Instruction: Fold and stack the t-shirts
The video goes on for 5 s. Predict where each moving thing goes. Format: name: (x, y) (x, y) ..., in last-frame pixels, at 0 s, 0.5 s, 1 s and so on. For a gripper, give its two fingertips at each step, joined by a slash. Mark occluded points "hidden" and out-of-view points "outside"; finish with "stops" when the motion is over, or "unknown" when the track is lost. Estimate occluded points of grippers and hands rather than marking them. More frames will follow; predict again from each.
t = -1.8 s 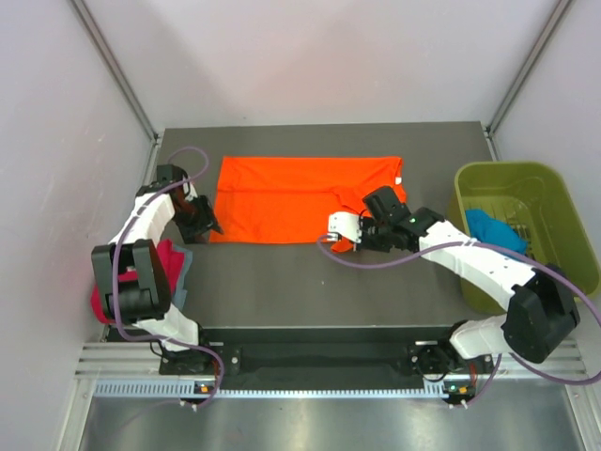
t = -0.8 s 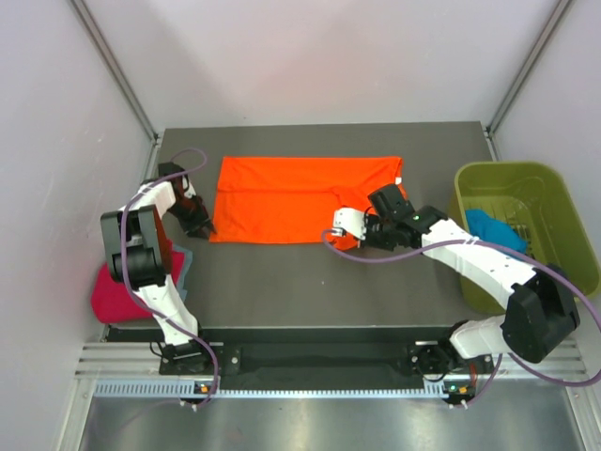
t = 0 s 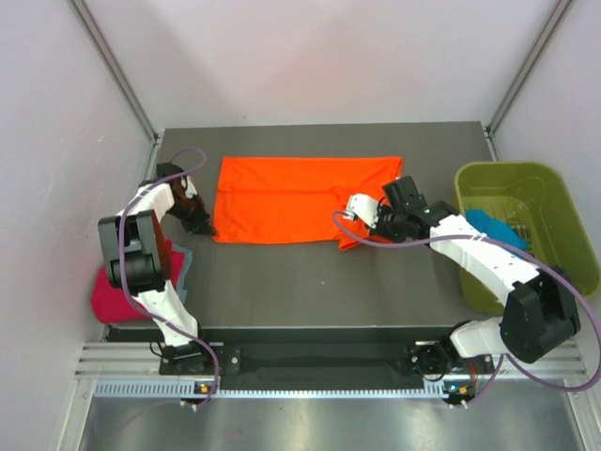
orange t-shirt: (308, 200) (305, 195) (306, 195) (306, 195) (306, 195) (306, 195) (310, 187) stops
robot's left gripper: (216, 233)/(216, 233) (211, 209)/(211, 209) (213, 235)/(220, 229) (218, 243)/(224, 238) (221, 243)/(224, 241) (226, 242)/(226, 242) (216, 200)/(216, 200) (217, 182)/(217, 182) (225, 177)/(225, 177) stops
robot's right gripper: (387, 231)/(387, 231) (397, 197)/(397, 197) (392, 187)/(392, 187) (391, 188)/(391, 188) (390, 187)/(390, 187) (390, 187)/(390, 187) (392, 171)/(392, 171) (388, 165)/(388, 165) (384, 157)/(384, 157) stops

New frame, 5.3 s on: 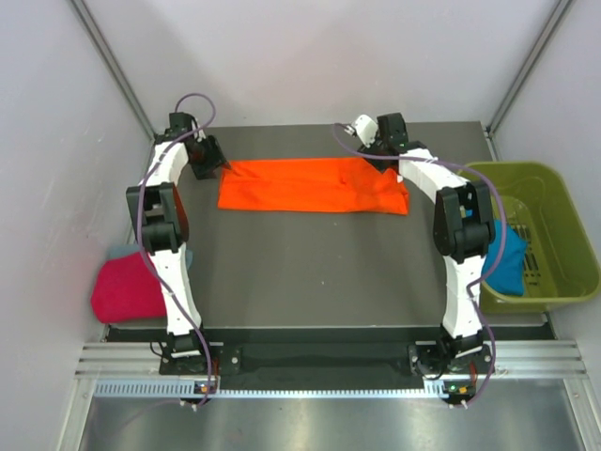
orange t-shirt: (313, 185) (313, 185) (313, 185) (313, 186) (318, 189) (321, 195) (315, 212) stops
robot's left gripper: (216, 176)/(230, 168) (220, 183)/(231, 176) (220, 194)/(231, 188) (228, 197)/(228, 197) (239, 220)/(239, 220) (256, 252)/(256, 252) (263, 273)/(276, 269) (243, 229)/(257, 224) (228, 245)/(241, 239) (238, 254)/(241, 253) (247, 266)/(247, 266)
robot's right gripper: (381, 162)/(392, 149) (375, 152)/(389, 141) (371, 179)/(384, 172) (364, 194)/(378, 192) (357, 169)/(371, 170) (348, 159)/(362, 161) (342, 159)/(356, 160) (359, 139)/(375, 142) (373, 165)/(388, 171) (378, 169)/(386, 173) (377, 161)/(377, 161)

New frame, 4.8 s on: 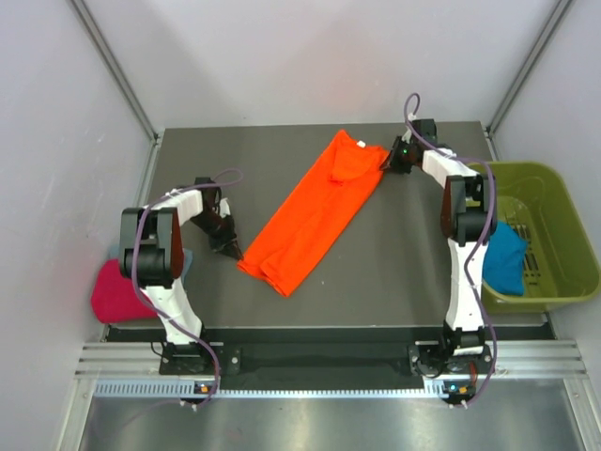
orange t-shirt: (313, 212) (313, 215) (310, 216) (309, 216) (309, 216) (309, 216) (309, 216) (312, 217) (316, 217) (317, 203) (318, 191)
robot's left gripper: (243, 259)/(243, 259) (260, 280)/(260, 280) (262, 286)/(262, 286) (247, 276)/(268, 268) (250, 285)/(264, 277) (253, 289)/(265, 282) (258, 292)/(266, 286) (268, 291)/(268, 291) (282, 283)/(282, 283) (296, 244)/(296, 244) (297, 217)/(297, 217)
robot's right gripper: (381, 169)/(381, 169) (364, 152)/(364, 152) (347, 151)/(348, 151) (351, 170)/(364, 177) (340, 279)/(350, 286) (319, 286)/(327, 292) (317, 285)/(323, 289) (320, 289)/(320, 289) (339, 285)/(339, 285) (350, 248)/(350, 248) (344, 217)/(344, 217)

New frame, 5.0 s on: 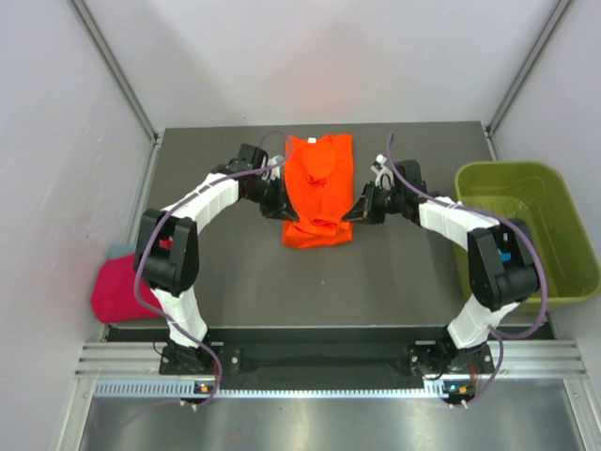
robot's left gripper: (298, 220)/(298, 220) (295, 198)/(295, 198) (295, 195)/(295, 195) (285, 190)/(298, 185) (293, 211)/(305, 205) (298, 232)/(308, 226) (298, 233)/(308, 227) (289, 225)/(304, 216) (279, 237)/(293, 226) (285, 241)/(298, 230) (292, 238)/(294, 237)
robot's right gripper: (344, 219)/(344, 219) (339, 202)/(339, 202) (338, 200)/(338, 200) (336, 194)/(345, 198) (328, 186)/(337, 189) (320, 208)/(328, 211) (318, 206)/(326, 210) (341, 184)/(350, 188) (352, 226)/(361, 232) (342, 224)/(349, 229) (341, 229)/(347, 233)

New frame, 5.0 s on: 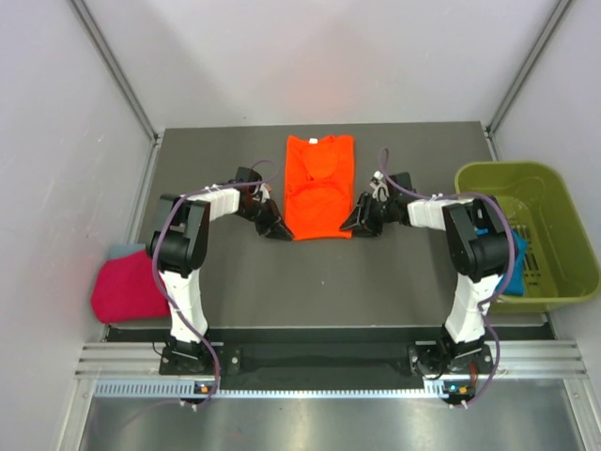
robot's left gripper: (292, 238)/(294, 237) (292, 242)/(293, 241) (292, 243)/(293, 242) (294, 232)/(295, 231) (301, 195)/(301, 194) (306, 174)/(307, 174) (309, 157)/(310, 157) (290, 154)/(307, 153) (284, 176)/(300, 171) (299, 185)/(309, 180) (309, 189)/(309, 189)
robot's right gripper: (341, 229)/(347, 233) (344, 238)/(351, 243) (344, 240)/(344, 241) (353, 233)/(353, 233) (358, 203)/(358, 203) (353, 178)/(353, 179) (360, 169)/(360, 169) (353, 159)/(366, 163) (338, 166)/(349, 170) (337, 179)/(348, 184) (340, 182)/(351, 187)

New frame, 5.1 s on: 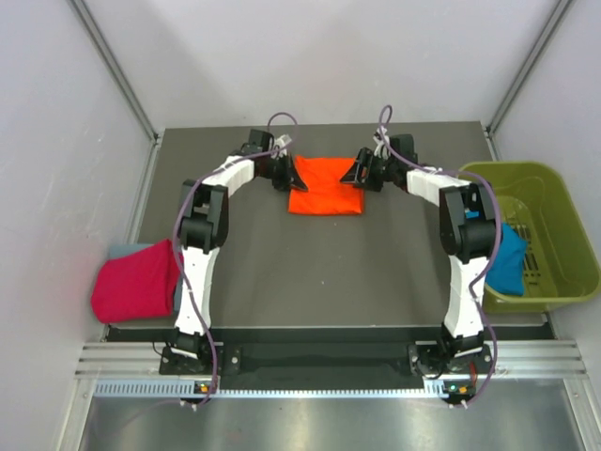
orange t-shirt: (327, 186) (241, 183) (212, 202) (169, 222) (162, 242) (151, 254) (151, 262) (148, 266) (143, 267) stops
robot's left gripper: (306, 189)/(306, 189) (244, 176)/(244, 176) (208, 191)/(208, 191) (165, 215)/(165, 215) (156, 235)/(156, 235) (136, 245)/(136, 245) (125, 257)/(125, 257) (121, 260)/(121, 260) (103, 253)/(129, 255) (139, 163)/(173, 165) (198, 139)/(229, 140)
robot's right gripper: (342, 181)/(354, 186) (375, 164)/(390, 167) (388, 183)/(403, 186) (393, 195)/(407, 200) (391, 194)/(404, 199) (389, 190)/(403, 196) (389, 189)/(402, 196) (389, 189)/(403, 196) (389, 190)/(403, 195) (400, 163)/(426, 165) (432, 128)/(467, 130)

